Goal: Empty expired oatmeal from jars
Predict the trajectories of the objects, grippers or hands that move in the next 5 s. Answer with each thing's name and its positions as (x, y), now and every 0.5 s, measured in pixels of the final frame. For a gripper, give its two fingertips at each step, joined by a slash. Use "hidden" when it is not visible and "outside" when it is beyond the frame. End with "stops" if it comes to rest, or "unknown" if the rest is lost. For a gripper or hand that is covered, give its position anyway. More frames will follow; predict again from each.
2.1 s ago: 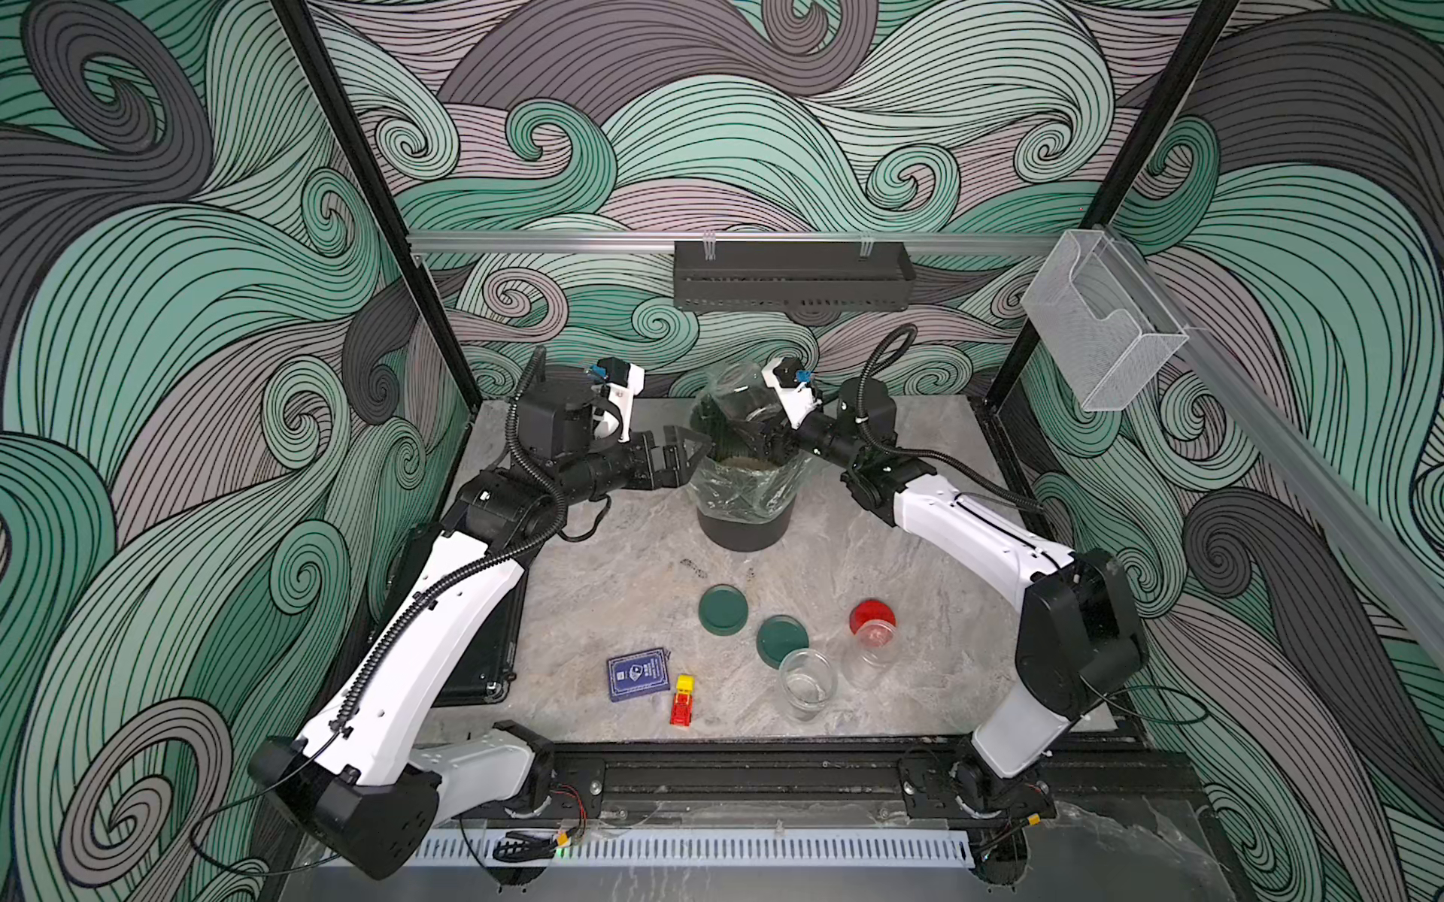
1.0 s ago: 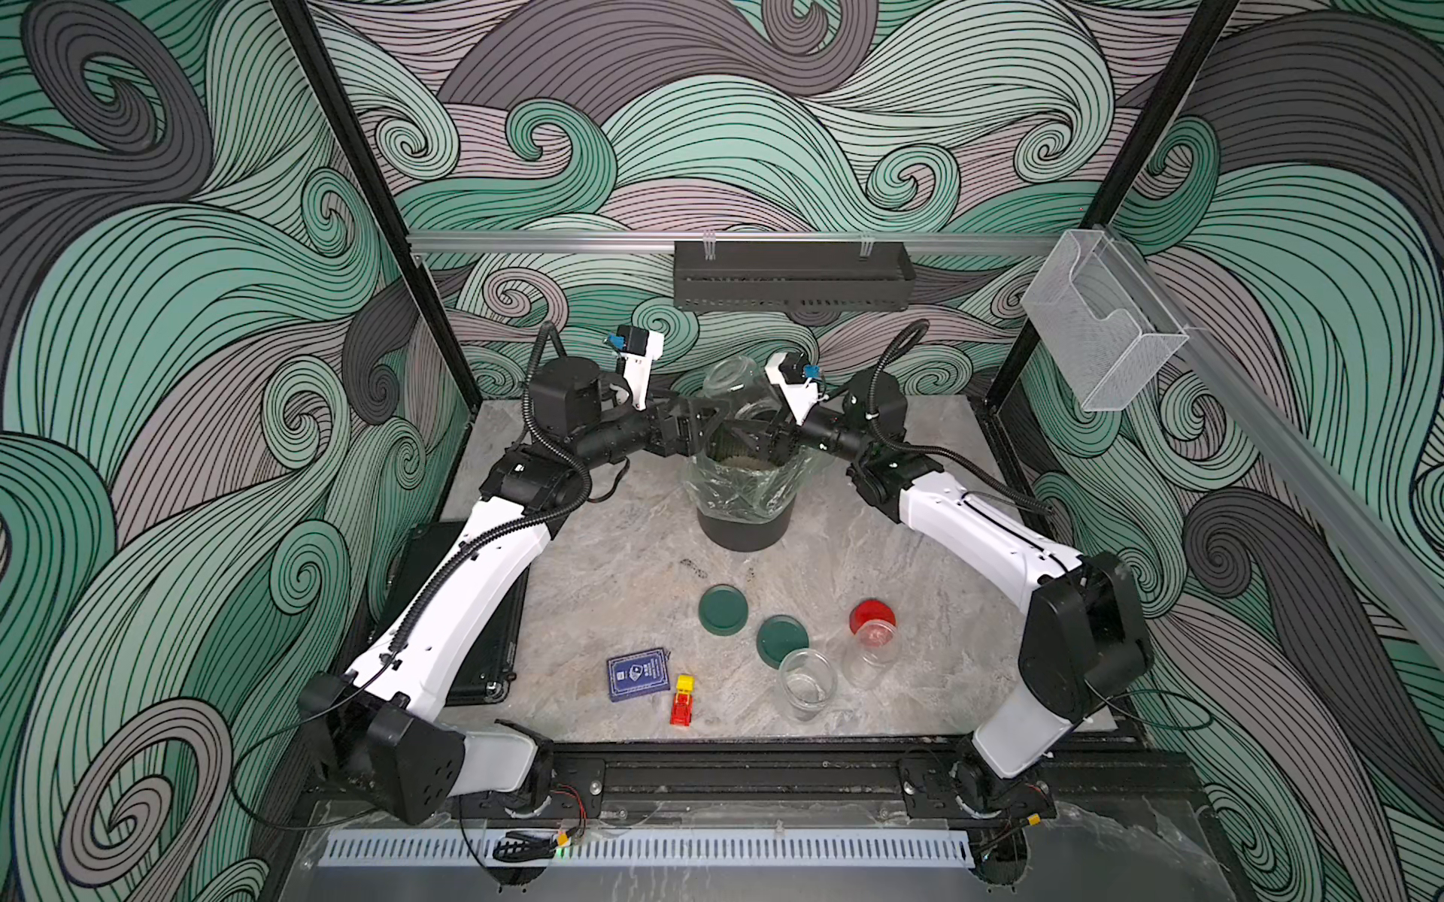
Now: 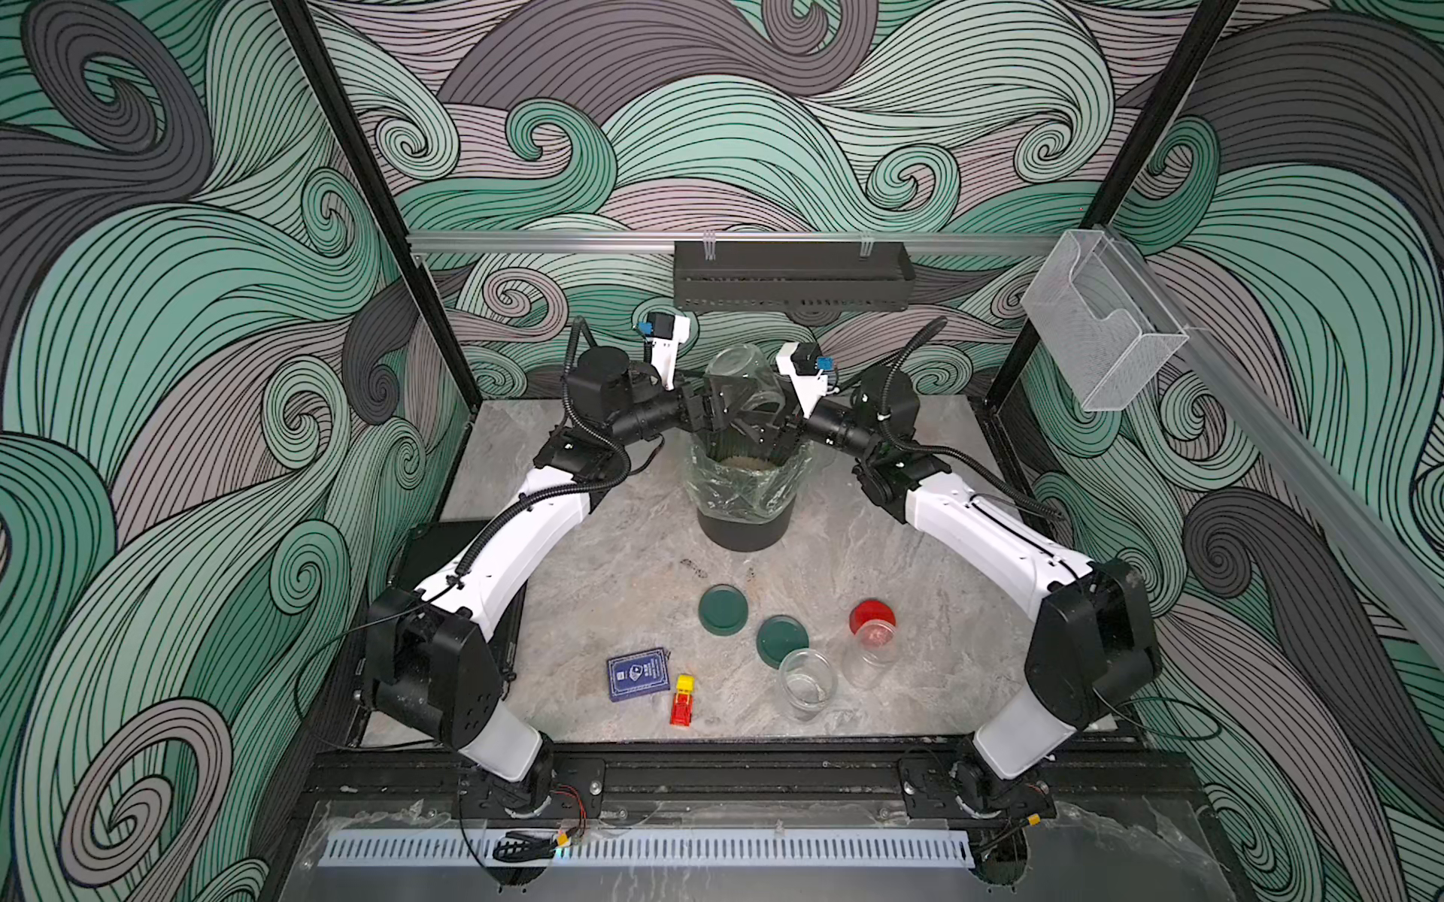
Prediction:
clear oatmeal jar: (738, 383) (738, 383) (737, 384) (734, 387) (717, 393) (719, 368) (729, 355) (731, 356) (738, 363) (739, 368) (757, 374)
robot's left gripper: (718, 378)/(754, 384) (722, 371)/(760, 376) (724, 368)/(758, 371) (717, 369)/(753, 365) (675, 378)/(708, 353) (687, 365)/(697, 326) (714, 360)/(710, 318) (717, 362)/(712, 321) (726, 366)/(721, 325) (723, 369)/(719, 329) (680, 392)/(697, 355)
robot's right gripper: (727, 411)/(754, 371) (723, 415)/(749, 374) (723, 414)/(749, 375) (723, 413)/(749, 375) (736, 395)/(770, 357) (779, 366)/(801, 374) (764, 367)/(778, 385) (741, 354)/(755, 372) (726, 350)/(739, 368) (727, 350)/(738, 366) (752, 355)/(766, 371)

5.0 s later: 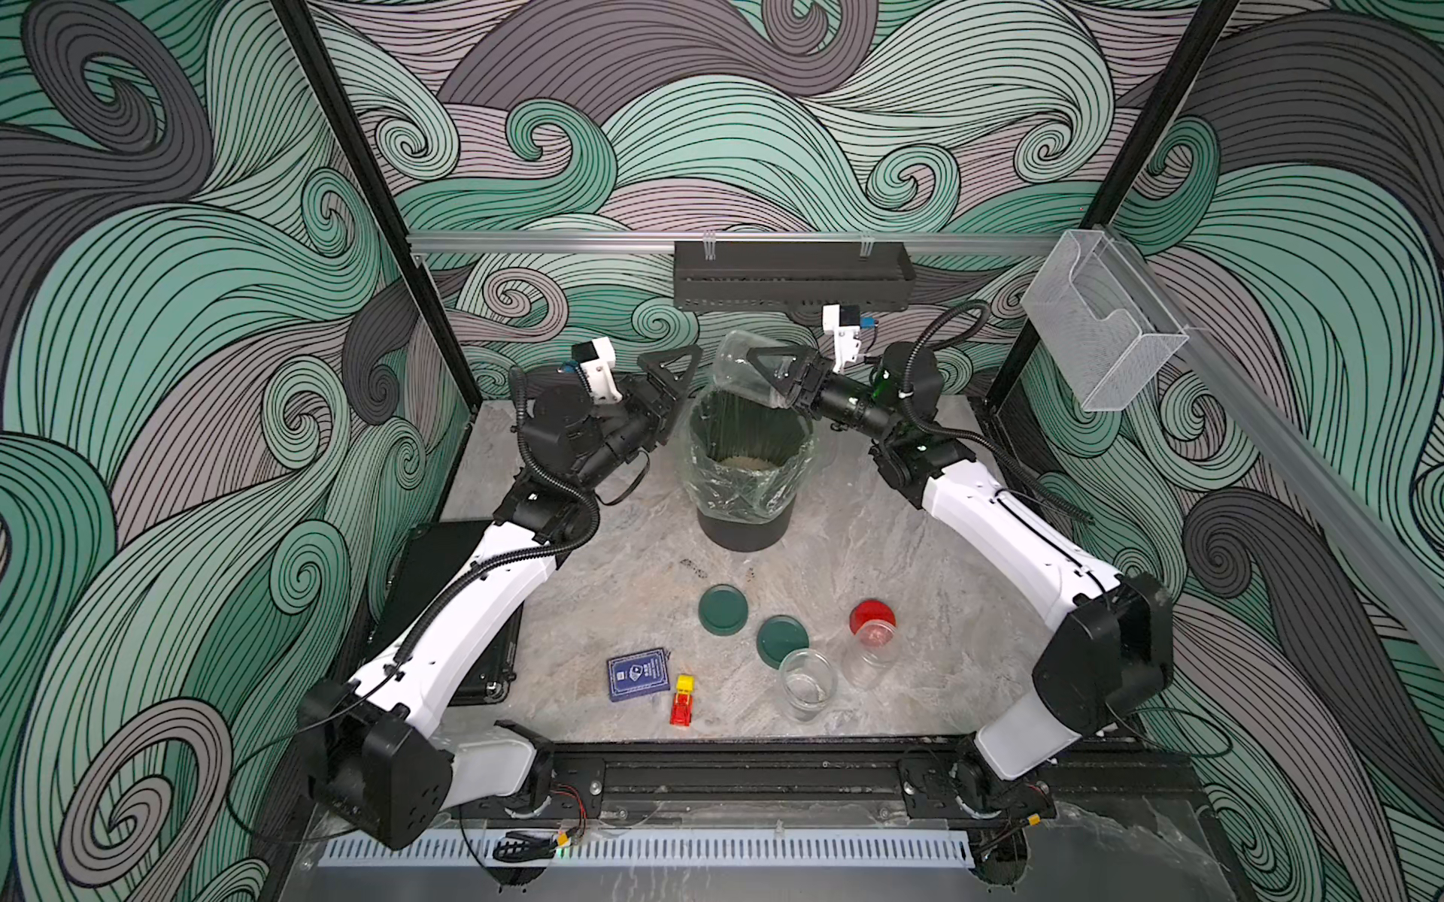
clear oatmeal jar: (754, 368) (798, 469) (843, 570) (836, 579) stops
robot's left gripper: (683, 390)/(698, 352) (641, 454)/(684, 433) (630, 486)/(678, 470) (622, 487)/(671, 471) (616, 488)/(666, 471) (614, 489)/(664, 472) (600, 496)/(654, 482) (555, 523)/(613, 523) (549, 521)/(602, 522) (526, 524)/(580, 518) (531, 520)/(584, 516)
robot's right gripper: (750, 354)/(763, 370) (856, 470)/(900, 470) (831, 579)/(881, 565) (810, 584)/(857, 569) (804, 590)/(849, 574) (805, 592)/(850, 576) (808, 573)/(862, 555) (869, 511)/(930, 506) (891, 525)/(948, 524) (904, 520)/(960, 526) (904, 515)/(960, 520)

